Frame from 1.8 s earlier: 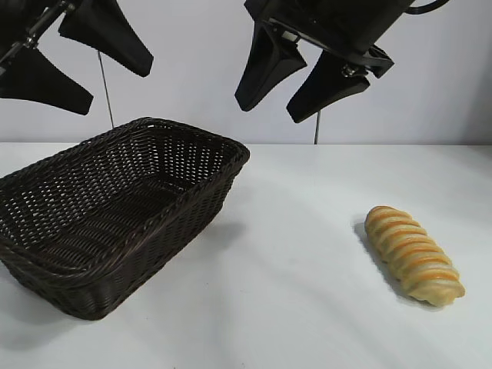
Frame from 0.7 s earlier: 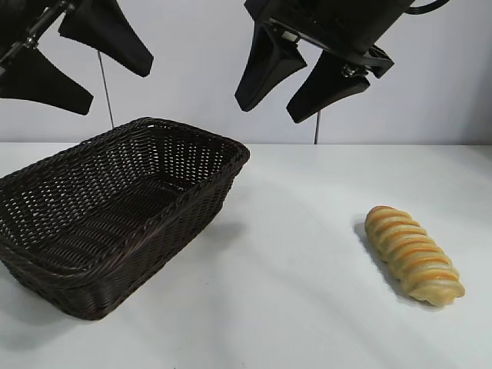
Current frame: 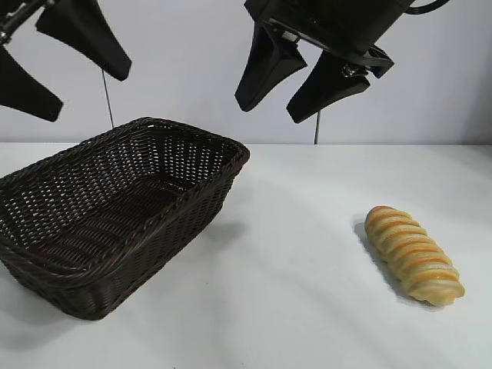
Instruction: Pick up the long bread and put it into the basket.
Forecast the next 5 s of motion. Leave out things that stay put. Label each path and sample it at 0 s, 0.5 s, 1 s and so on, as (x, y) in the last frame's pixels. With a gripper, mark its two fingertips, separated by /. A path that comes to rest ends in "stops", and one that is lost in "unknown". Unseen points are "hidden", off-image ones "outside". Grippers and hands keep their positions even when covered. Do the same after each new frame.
dark wicker basket: (115, 215) (115, 215) (115, 215) (115, 215) (115, 215) (117, 215) (128, 213) (136, 207) (133, 184) (145, 189) (154, 188)
left gripper: (125, 76)/(56, 117) (42, 120)/(2, 145) (12, 151)/(0, 173) (38, 184)/(0, 206) (60, 216)/(0, 240) (60, 242)/(3, 265) (50, 246)/(18, 267) (41, 242)/(27, 259) (31, 201)/(17, 215) (45, 191)/(29, 202) (57, 179)/(40, 189)

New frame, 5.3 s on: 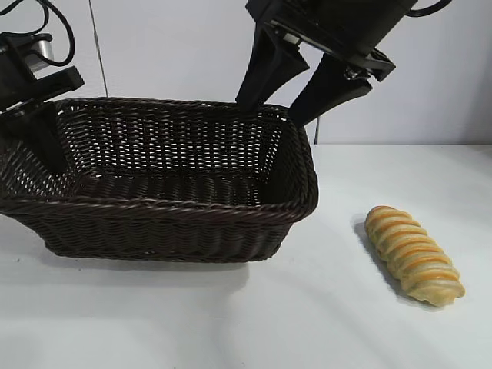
dark wicker basket: (154, 179) (161, 204) (165, 214) stops
left gripper: (61, 171)/(45, 181) (78, 197)/(62, 205) (86, 204)/(69, 212) (98, 159)/(39, 179) (93, 102)/(38, 132) (109, 72)/(57, 116) (137, 96)/(84, 138) (141, 96)/(88, 137) stops
right gripper: (244, 112)/(295, 125) (244, 112)/(295, 125) (244, 112)/(295, 125) (244, 113)/(296, 126) (244, 115)/(297, 128) (244, 115)/(298, 129) (244, 115)/(298, 129) (256, 121)/(309, 133) (359, 141)/(412, 142) (397, 162)/(453, 159) (398, 207)/(453, 203)

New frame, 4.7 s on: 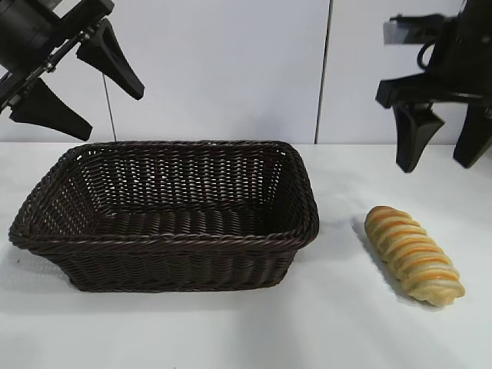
long ridged bread: (414, 255) (414, 255) (414, 255) (411, 207) (398, 146) (375, 115) (320, 138) (266, 161) (233, 195) (234, 211) (234, 212)
right gripper: (406, 170)/(464, 165) (393, 229)/(448, 223) (395, 256)/(433, 248) (399, 209)/(425, 200) (386, 147)/(412, 137) (362, 116)/(390, 106) (307, 139)/(338, 130) (253, 163)/(285, 155) (208, 180)/(253, 174) (219, 148)/(274, 153) (237, 138)/(291, 149)

